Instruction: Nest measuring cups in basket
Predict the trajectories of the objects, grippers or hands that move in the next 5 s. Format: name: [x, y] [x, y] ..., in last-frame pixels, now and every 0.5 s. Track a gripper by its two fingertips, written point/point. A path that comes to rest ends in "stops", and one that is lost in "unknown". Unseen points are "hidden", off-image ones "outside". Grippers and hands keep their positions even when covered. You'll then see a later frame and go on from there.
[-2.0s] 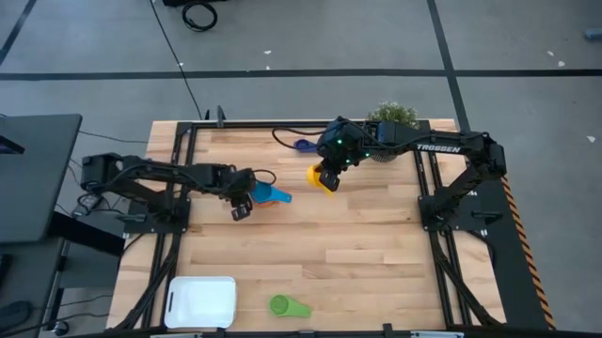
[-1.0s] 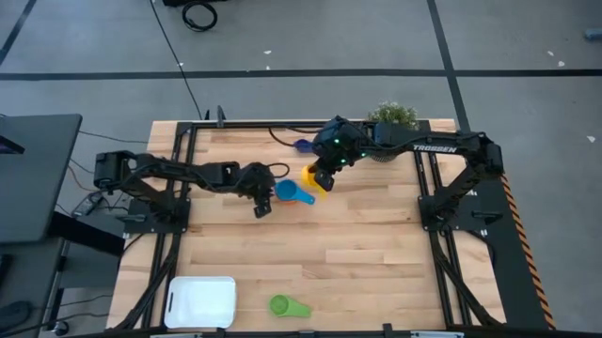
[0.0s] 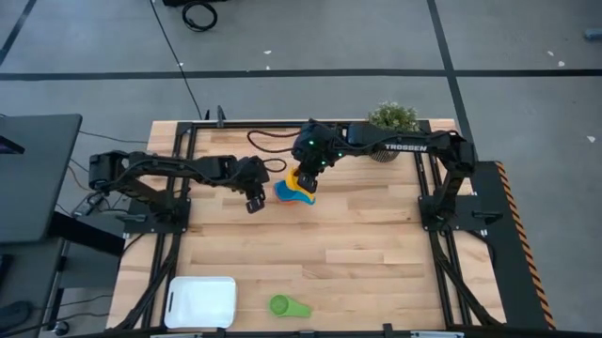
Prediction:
light blue measuring cup: [293, 192] [293, 192] [294, 192] [297, 199] [300, 206] stops
orange measuring cup: [292, 194] [292, 194] [293, 195] [296, 202] [298, 208] stops
yellow measuring cup: [299, 183] [301, 187] [303, 188] [308, 190] [313, 190] [314, 193] [309, 200] [305, 201] stops
robot's left gripper: [263, 187]/[264, 190] [279, 167]/[280, 171] [288, 171]/[289, 175] [289, 190]/[289, 194] [276, 181]/[276, 184] [266, 177]/[267, 180] [265, 176]/[266, 180] [260, 178]/[261, 182] [253, 170]/[254, 173] [249, 165]/[250, 169] [248, 166]/[249, 170]
robot's right gripper: [295, 176]/[295, 175] [297, 180]/[298, 180] [299, 182]/[299, 181] [300, 182]/[300, 182] [310, 186]/[310, 186] [303, 187]/[303, 186] [299, 198]/[299, 197] [298, 200]/[298, 199] [294, 201]/[294, 201] [295, 203]/[295, 201] [298, 202]/[297, 199]

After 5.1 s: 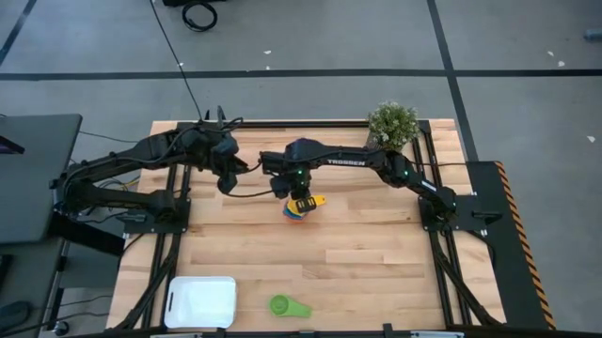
robot's left gripper: [248, 166]/[249, 170] [247, 167]/[249, 171] [247, 167]/[249, 171] [247, 166]/[248, 171] [248, 150]/[251, 153] [266, 152]/[268, 155] [264, 186]/[265, 188] [258, 211]/[258, 214] [264, 235]/[264, 239] [256, 268]/[256, 272] [263, 273]/[263, 278]
robot's right gripper: [297, 201]/[296, 198] [295, 201]/[294, 198] [294, 202]/[293, 200] [296, 203]/[293, 197] [305, 178]/[303, 171] [315, 164]/[315, 158] [310, 187]/[309, 182] [311, 220]/[310, 215] [318, 236]/[314, 231] [324, 238]/[319, 233] [346, 220]/[340, 214]

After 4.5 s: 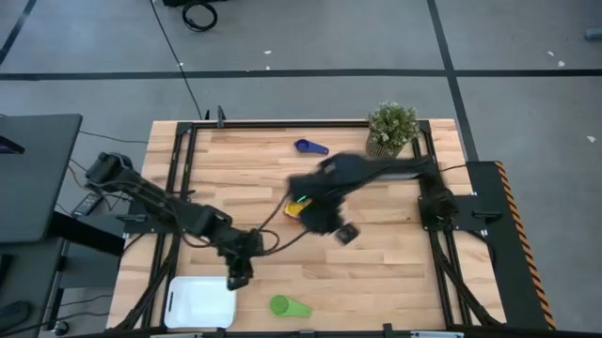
robot's left gripper: [256, 268]/[256, 272] [263, 273]/[263, 278] [263, 275]/[264, 280] [263, 275]/[263, 279] [261, 281]/[261, 286] [271, 292]/[272, 296] [273, 293]/[274, 297] [272, 299]/[274, 303] stops
robot's right gripper: [324, 238]/[319, 233] [346, 220]/[340, 214] [356, 216]/[350, 209] [360, 230]/[353, 224] [363, 237]/[356, 231] stops

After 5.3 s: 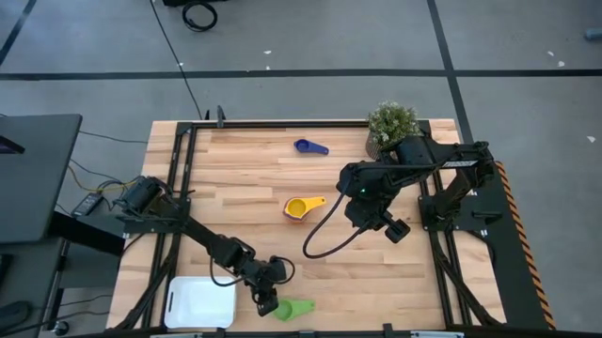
robot's left gripper: [276, 301]/[278, 305] [279, 302]/[280, 306] [284, 307]/[285, 311] [280, 308]/[280, 310] [276, 305]/[277, 305] [277, 268]/[277, 268] [279, 253]/[279, 256] [280, 273]/[282, 281] [285, 296]/[286, 304] [289, 301]/[291, 309] [293, 303]/[294, 312]

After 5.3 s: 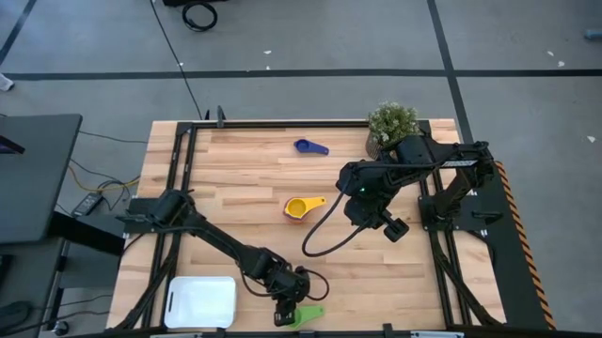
green measuring cup: [303, 315] [301, 313] [295, 299] [289, 256] [291, 216] [296, 211] [301, 205] stops
robot's left gripper: [293, 303]/[293, 311] [290, 304]/[291, 312] [285, 298]/[285, 299] [274, 248]/[274, 249] [278, 203]/[278, 204] [289, 188]/[289, 189] [294, 196]/[294, 197] [295, 199]/[295, 200] stops
robot's right gripper: [361, 233]/[355, 227] [361, 233]/[355, 227] [359, 230]/[353, 224] [350, 212]/[345, 205] [337, 184]/[334, 177] [332, 156]/[330, 149] [335, 139]/[334, 132] stops

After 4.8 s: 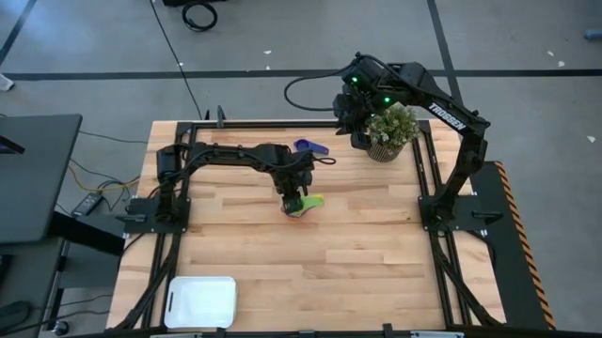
robot's left gripper: [295, 201]/[296, 204] [296, 200]/[296, 203] [293, 198]/[294, 201] [295, 198]/[295, 199] [294, 196]/[295, 202] [291, 194]/[292, 201] [287, 191]/[289, 198] [285, 168]/[287, 175] [273, 151]/[275, 156] [252, 126]/[253, 128] [247, 120]/[247, 121]
robot's right gripper: [336, 136]/[335, 129] [336, 136]/[335, 129] [336, 136]/[335, 129] [336, 136]/[335, 129] [336, 136]/[335, 129] [336, 136]/[335, 129] [334, 134]/[333, 128] [332, 140]/[332, 134] [332, 173]/[332, 173] [322, 199]/[322, 199] [318, 212]/[318, 212]

